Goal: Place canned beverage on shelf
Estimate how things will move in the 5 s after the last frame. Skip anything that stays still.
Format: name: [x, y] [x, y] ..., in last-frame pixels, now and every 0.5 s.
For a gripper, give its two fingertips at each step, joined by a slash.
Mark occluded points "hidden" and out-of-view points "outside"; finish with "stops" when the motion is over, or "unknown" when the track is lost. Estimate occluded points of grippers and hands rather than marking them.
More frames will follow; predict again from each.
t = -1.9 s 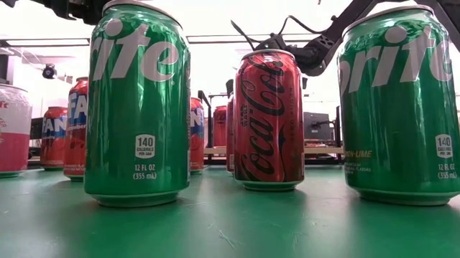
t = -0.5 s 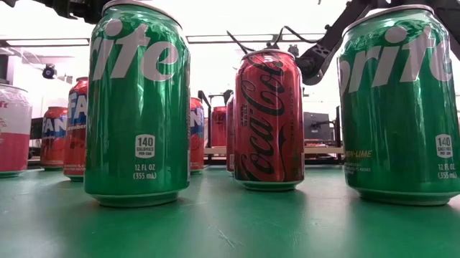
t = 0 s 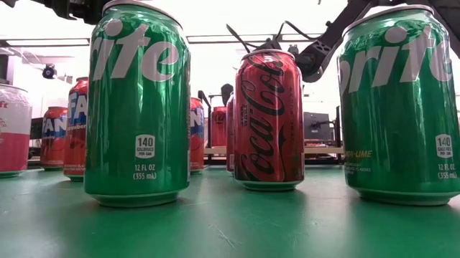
robot's left gripper: [145, 22]/[145, 22] [145, 22]/[145, 22] [145, 22]/[145, 22] [140, 23]/[140, 23] [138, 5]/[138, 5] [108, 30]/[108, 30] [105, 42]/[105, 42] [98, 45]/[98, 45] [73, 41]/[72, 41] [86, 62]/[80, 59] [115, 80]/[85, 68]
robot's right gripper: [232, 120]/[232, 120] [230, 116]/[231, 116] [227, 103]/[227, 104] [254, 51]/[254, 51] [260, 9]/[260, 10] [288, 3]/[288, 4] [349, 17]/[349, 18] [377, 15]/[377, 15] [369, 32]/[369, 32] [368, 33]/[368, 34] [365, 35]/[365, 35]

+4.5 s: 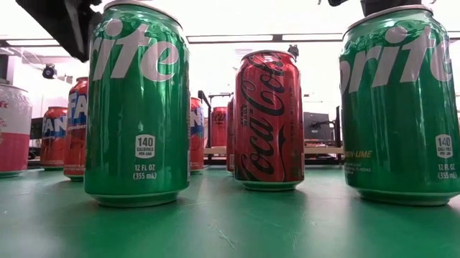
red Fanta can: [91, 129] [90, 129] [88, 128] [87, 128] [103, 77] [168, 7] [211, 28] [236, 64] hidden hidden hidden
robot's left gripper: [86, 62]/[80, 59] [115, 80]/[85, 68] [119, 90]/[84, 77] [111, 111]/[79, 103] [124, 63]/[94, 47] outside [217, 19]/[204, 14] [238, 49]/[230, 46] [251, 85]/[244, 83] [256, 100]/[249, 99] [259, 105]/[254, 105]
robot's right gripper: [368, 33]/[368, 34] [365, 35]/[365, 35] [364, 35]/[364, 35] [361, 36]/[361, 37] [361, 36]/[361, 37] [374, 28]/[374, 28] [399, 3]/[398, 3] outside outside outside outside

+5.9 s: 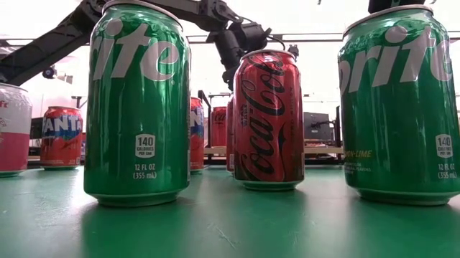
robot's left gripper: [255, 108]/[251, 108] [256, 106]/[251, 105] [243, 69]/[243, 66] [238, 5]/outside outside outside outside [143, 4]/outside [141, 1]/outside stops
robot's right gripper: outside outside outside [302, 11]/[302, 12] [275, 10]/[275, 11] [246, 35]/[247, 35] [248, 58]/[248, 58] [260, 84]/[260, 84] [260, 97]/[260, 98] stops

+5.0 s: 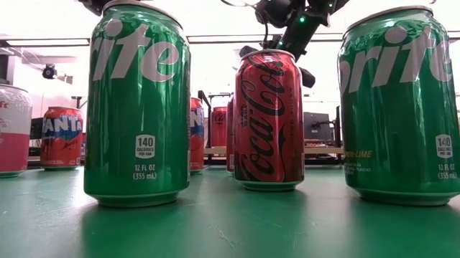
robot's right gripper: [262, 97]/[262, 97] [253, 77]/[253, 77] [236, 80]/[237, 81] [234, 93]/[235, 94] [243, 99]/[244, 99] [246, 95]/[247, 95] [252, 88]/[252, 88] [265, 97]/[266, 97] [264, 104]/[264, 104] [261, 107]/[261, 107] [248, 100]/[248, 100]

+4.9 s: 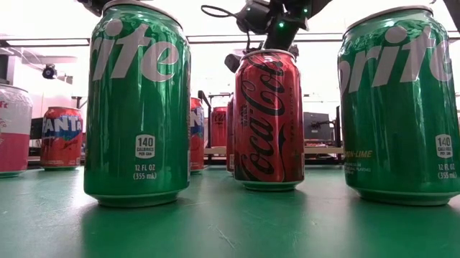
robot's left gripper: [139, 4]/outside [139, 4]/outside [139, 4]/outside [139, 4]/outside [139, 7]/outside [144, 10]/outside [145, 11]/outside [150, 20]/outside [145, 32]/outside [146, 34]/outside [154, 30]/outside
robot's right gripper: [250, 101]/[250, 102] [250, 98]/[250, 98] [256, 103]/[256, 103] [255, 101]/[256, 102] [254, 96]/[254, 96] [265, 103]/[265, 103] [263, 94]/[264, 94] [253, 67]/[253, 67] [250, 46]/[250, 46] [256, 28]/[256, 28] [262, 16]/[262, 16]

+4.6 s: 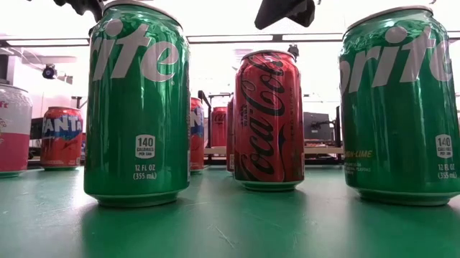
robot's left gripper: [146, 33]/outside [158, 35]/outside [173, 63]/[165, 47] [177, 71]/[171, 58] [179, 57]/[172, 37] [183, 49]/[175, 29] [188, 39]/[179, 20] [194, 22]/[186, 3] [195, 18]/outside [196, 14]/outside [197, 11]/outside
robot's right gripper: [260, 24]/[260, 25] [265, 12]/[265, 12] [271, 4]/[271, 4] [267, 5]/[267, 5] [266, 6]/[266, 7] [275, 4]/[275, 4] [351, 29]/[352, 31] [390, 30]/[394, 34] [449, 15]/outside outside outside

